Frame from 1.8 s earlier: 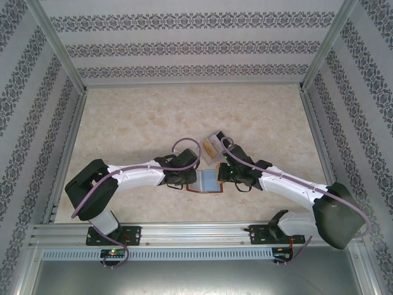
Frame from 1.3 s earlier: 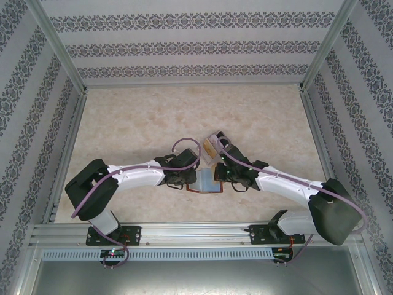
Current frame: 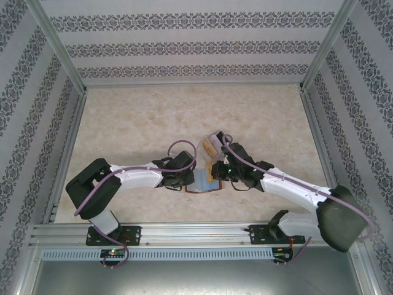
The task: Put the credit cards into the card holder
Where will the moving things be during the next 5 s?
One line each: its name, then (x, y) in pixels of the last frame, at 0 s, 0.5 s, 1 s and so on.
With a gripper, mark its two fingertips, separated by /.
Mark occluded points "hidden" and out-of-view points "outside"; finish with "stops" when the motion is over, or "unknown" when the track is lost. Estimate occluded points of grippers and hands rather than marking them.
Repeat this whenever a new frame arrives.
gold credit card: (212, 171) (209, 174) (206, 177) (203, 177) (204, 177) (203, 178) (200, 178) (199, 179) (195, 179) stops
robot's left gripper: (187, 179)/(191, 178) (184, 180)/(190, 178) (180, 182)/(184, 181) (182, 181)/(183, 181) (182, 181)/(183, 180) (183, 180)/(183, 180) (183, 180)/(183, 180) (183, 180)/(183, 180) (183, 180)/(183, 180) (181, 179)/(182, 179) (179, 178)/(181, 178)
robot's right gripper: (213, 171)/(213, 171) (208, 177)/(208, 177) (208, 177)/(208, 177) (207, 177)/(207, 177) (207, 178)/(207, 178) (205, 179)/(205, 179) (201, 177)/(203, 178) (204, 181)/(205, 181) (199, 181)/(200, 181) (210, 177)/(211, 177) (215, 172)/(220, 172)

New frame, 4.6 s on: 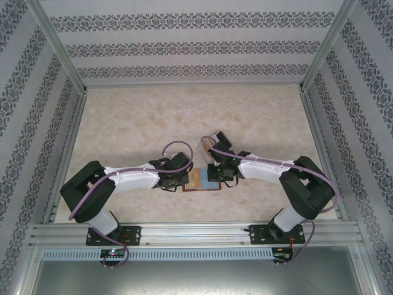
robot's left gripper: (181, 179)/(182, 179) (177, 176)/(182, 176) (180, 151)/(190, 147) (194, 152)/(204, 146) (198, 151)/(205, 147) (199, 151)/(205, 147) (199, 151)/(205, 147) (199, 151)/(205, 147) (199, 151)/(205, 147) (198, 150)/(205, 146) (199, 143)/(207, 137)
robot's right gripper: (211, 177)/(213, 177) (217, 162)/(223, 162) (220, 139)/(225, 139) (215, 143)/(221, 141) (215, 146)/(221, 143) (217, 144)/(223, 141) (217, 143)/(223, 140) (218, 142)/(222, 140) (219, 139)/(220, 139) (223, 136)/(223, 136) (227, 140)/(227, 140)

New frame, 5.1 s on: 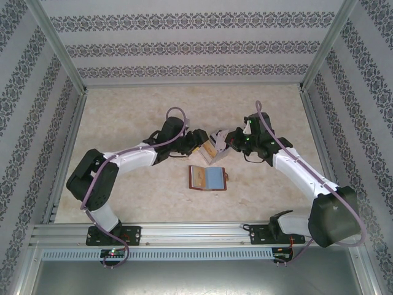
white patterned credit card: (222, 140) (217, 136) (216, 136) (209, 153) (202, 170) (200, 177) (202, 176) (203, 175) (204, 175) stops
robot's left gripper: (200, 145)/(208, 138) (207, 140)/(211, 134) (211, 138)/(211, 137) (201, 147)/(201, 147) (201, 169)/(201, 169) (199, 176)/(199, 176) (200, 176)/(200, 176) (201, 174)/(201, 174) (202, 174)/(202, 174) (203, 174)/(204, 173) (200, 174)/(200, 174)
robot's right gripper: (226, 140)/(226, 140) (222, 137)/(222, 137) (220, 137)/(220, 137) (220, 145)/(224, 149) (214, 171)/(215, 171) (220, 178)/(220, 178) (221, 177)/(222, 177) (230, 177)/(231, 177) (229, 176)/(230, 176) stops

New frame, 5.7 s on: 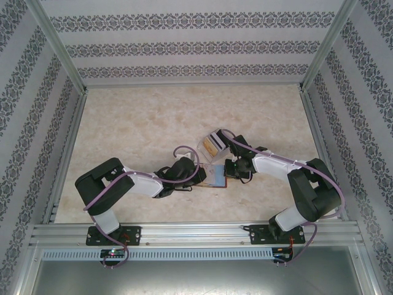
robot's left gripper: (205, 174)/(205, 174) (209, 174)/(209, 174) (207, 176)/(211, 175) (206, 177)/(212, 175) (209, 178)/(219, 177) (200, 179)/(213, 178) (198, 173)/(208, 172) (189, 158)/(199, 153) (200, 151)/(208, 145) (201, 151)/(206, 148) (198, 150)/(204, 148)
robot's right gripper: (227, 175)/(228, 175) (227, 175)/(228, 175) (227, 175)/(228, 175) (226, 175)/(227, 175) (226, 175)/(227, 175) (225, 174)/(227, 175) (225, 173)/(229, 173) (230, 149)/(237, 150) (227, 142)/(235, 142) (227, 139)/(236, 139) (222, 137)/(232, 135)

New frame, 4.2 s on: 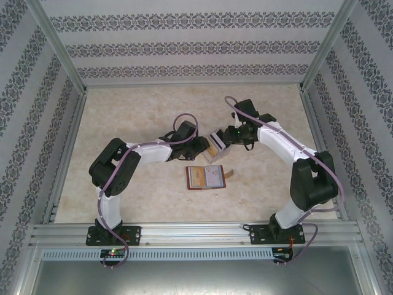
robot's right gripper: (228, 140)/(236, 140) (225, 138)/(235, 137) (222, 138)/(231, 137) (223, 138)/(231, 136) (224, 137)/(232, 135) (225, 136)/(231, 135) (226, 135)/(228, 135) (226, 134)/(227, 134) (226, 132)/(226, 132) (226, 131)/(226, 131) (222, 136)/(227, 135)

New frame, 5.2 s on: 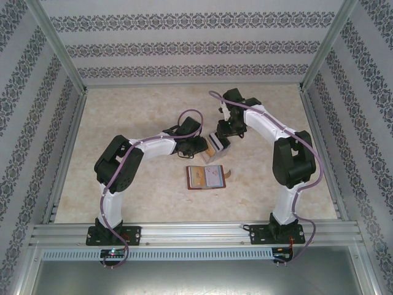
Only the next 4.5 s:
robot's right gripper: (222, 135)/(230, 134) (219, 136)/(226, 136) (216, 139)/(221, 139) (214, 139)/(219, 140) (215, 138)/(219, 138) (215, 137)/(219, 137) (215, 137)/(219, 137) (215, 136)/(218, 137) (217, 135)/(220, 136) (222, 134)/(223, 134)

